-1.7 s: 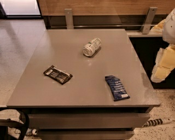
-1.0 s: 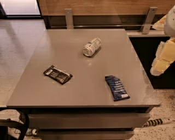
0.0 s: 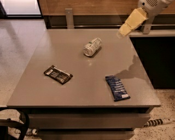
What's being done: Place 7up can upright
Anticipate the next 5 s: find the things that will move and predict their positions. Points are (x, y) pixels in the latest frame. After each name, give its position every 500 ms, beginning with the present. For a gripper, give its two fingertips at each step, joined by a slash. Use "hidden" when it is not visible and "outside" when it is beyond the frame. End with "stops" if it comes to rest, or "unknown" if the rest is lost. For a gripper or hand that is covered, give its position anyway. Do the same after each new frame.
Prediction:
robot gripper with yellow fingers: (119, 36)/(138, 19) (104, 32)/(136, 21) (97, 28)/(135, 22) (96, 27)/(134, 24) (92, 27)/(130, 27) (87, 26)/(123, 30) (81, 26)/(117, 33) (77, 30)/(110, 39) (77, 32)/(107, 44) (77, 34)/(106, 47) (77, 36)/(106, 50)

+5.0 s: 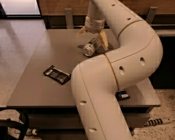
white and green 7up can: (92, 47) (92, 47) (92, 47) (92, 47) (92, 47) (93, 46) (93, 46) (95, 41) (100, 36) (105, 32) (110, 28)
robot gripper with yellow fingers: (77, 36)/(106, 50) (78, 39)/(109, 50) (79, 41)/(112, 49) (84, 44)/(105, 49) (86, 45)/(102, 49) (86, 45)/(101, 49) (87, 45)/(100, 49) (89, 40)/(102, 44) (94, 35)/(107, 39) (99, 29)/(111, 34) (104, 24)/(115, 28)

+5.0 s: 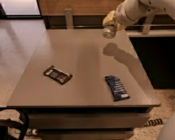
white and green 7up can: (110, 28) (108, 25) (106, 23) (104, 24) (103, 25) (102, 26) (100, 27) (97, 26) (93, 27) (90, 30) (87, 35)
robot gripper with yellow fingers: (104, 24)/(115, 28) (101, 24)/(112, 26) (99, 24)/(108, 24) (98, 25)/(106, 24) (96, 26)/(103, 24) (95, 27)/(102, 24) (94, 29)/(101, 24) (91, 29)/(99, 24) (87, 31)/(95, 25) (84, 34)/(91, 27) (81, 38)/(88, 31)

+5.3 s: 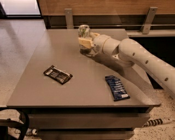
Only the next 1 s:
white and green 7up can: (84, 37) (83, 40) (82, 42)
robot gripper with yellow fingers: (78, 40)/(86, 34) (76, 43)/(85, 37) (75, 44)/(84, 39)

